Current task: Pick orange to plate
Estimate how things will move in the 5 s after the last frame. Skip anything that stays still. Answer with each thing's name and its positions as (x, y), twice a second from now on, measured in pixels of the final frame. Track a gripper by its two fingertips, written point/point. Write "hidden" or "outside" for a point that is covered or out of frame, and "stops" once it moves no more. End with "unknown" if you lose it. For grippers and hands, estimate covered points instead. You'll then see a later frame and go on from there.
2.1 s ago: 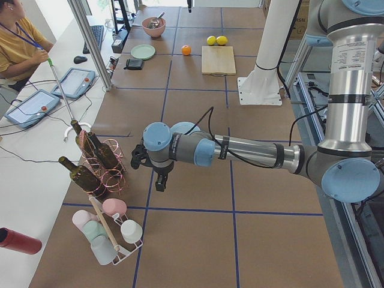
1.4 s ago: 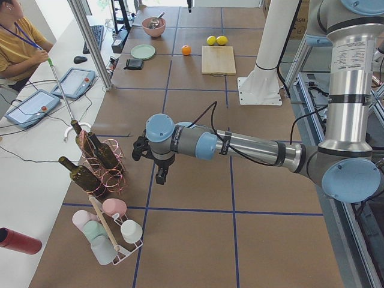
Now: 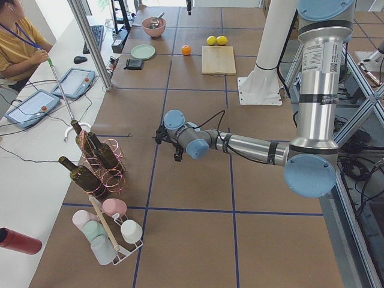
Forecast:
light blue plate: (185, 134) (185, 134) (185, 134) (185, 131) (188, 104) (190, 82) (189, 83) (188, 85) stops
robot's left gripper: (180, 158)/(184, 143) (185, 154)/(188, 140) (186, 154)/(188, 143) (186, 146)/(186, 145) (183, 121)/(183, 120) (191, 94)/(191, 93) (191, 93)/(191, 93) (190, 96)/(190, 95) (190, 98)/(189, 90) (190, 96)/(189, 85) (190, 96)/(189, 86)
robot's right gripper: (191, 15)/(190, 11) (191, 15)/(190, 11) (192, 16)/(191, 11) (192, 16)/(190, 12) (191, 17)/(190, 12) (191, 17)/(190, 13) (192, 18)/(190, 13) (192, 18)/(190, 13) (190, 21)/(188, 16) (188, 33)/(187, 29) (187, 43)/(187, 38)

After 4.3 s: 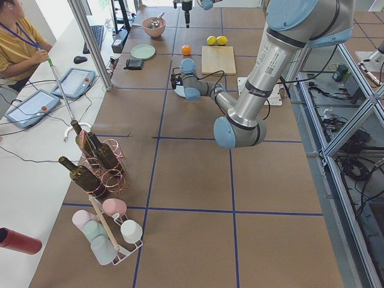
robot's left gripper: (190, 96)/(189, 87) (190, 95)/(189, 85) (190, 97)/(189, 86) (190, 96)/(189, 84) (189, 96)/(189, 83) (190, 95)/(189, 83) (190, 95)/(189, 82) (189, 88)/(188, 74) (181, 90)/(181, 74) (175, 104)/(177, 87) (173, 114)/(176, 98)
robot's right gripper: (189, 27)/(188, 23) (187, 39)/(187, 35) (187, 46)/(187, 41) (187, 49)/(187, 43) (187, 51)/(187, 45) (187, 54)/(186, 47) (187, 55)/(186, 49) (186, 55)/(186, 49) (185, 63)/(187, 59) (187, 80)/(190, 75) (185, 85)/(189, 80)

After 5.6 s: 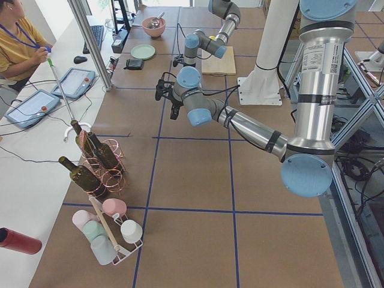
robot's left gripper: (172, 116)/(176, 99) (172, 115)/(176, 99) (172, 115)/(176, 99) (172, 118)/(176, 102) (165, 146)/(175, 132) (157, 174)/(169, 158) (164, 179)/(173, 160) (171, 181)/(178, 162) (173, 183)/(180, 163) stops
robot's right gripper: (186, 89)/(189, 83) (185, 90)/(189, 84) (185, 89)/(189, 81) (190, 63)/(194, 58) (187, 37)/(189, 32) (188, 17)/(187, 12) (190, 6)/(189, 1) stops

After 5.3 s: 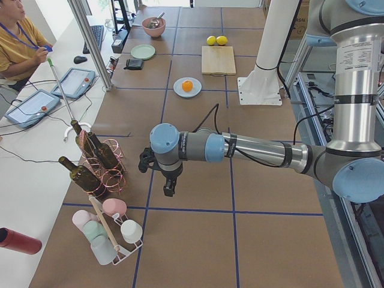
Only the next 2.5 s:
robot's left gripper: (172, 193)/(178, 172) (174, 200)/(177, 178) (169, 196)/(171, 174) (166, 193)/(169, 171) (162, 191)/(166, 169) (161, 191)/(166, 169)

